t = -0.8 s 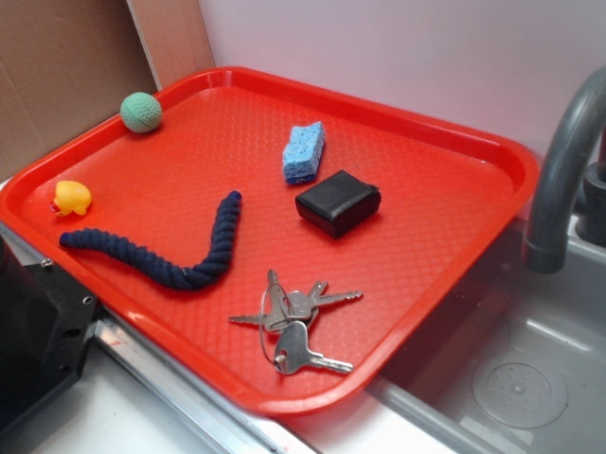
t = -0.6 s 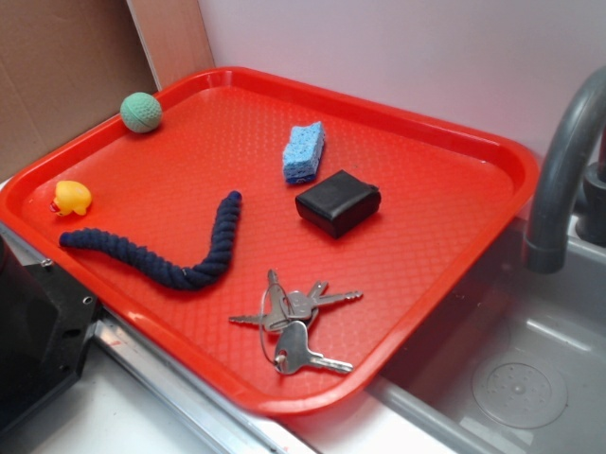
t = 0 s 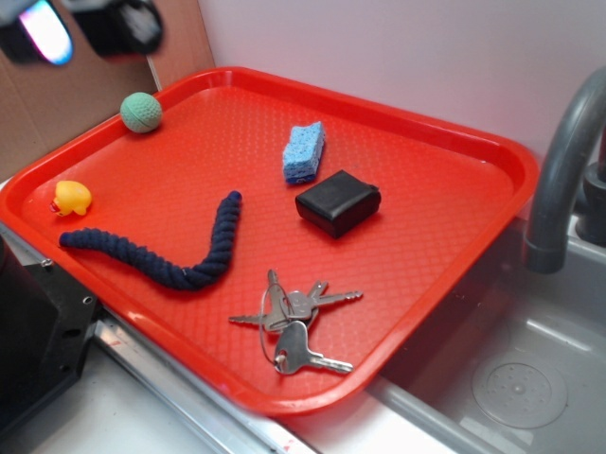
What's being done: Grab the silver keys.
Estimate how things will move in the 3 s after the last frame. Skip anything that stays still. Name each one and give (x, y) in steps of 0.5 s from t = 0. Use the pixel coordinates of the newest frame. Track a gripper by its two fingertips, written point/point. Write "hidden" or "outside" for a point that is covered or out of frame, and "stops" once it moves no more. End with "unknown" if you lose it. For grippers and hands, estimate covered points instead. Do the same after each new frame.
silver keys on a ring: (294, 322) (294, 322) (294, 322) (294, 324) (241, 230) (175, 111) (135, 40)
robot's right gripper: (72, 79)/(144, 68) (177, 238)/(273, 223) (218, 317)/(312, 317) (262, 363)/(325, 371) (271, 346)/(297, 352) (167, 132)/(186, 136) outside

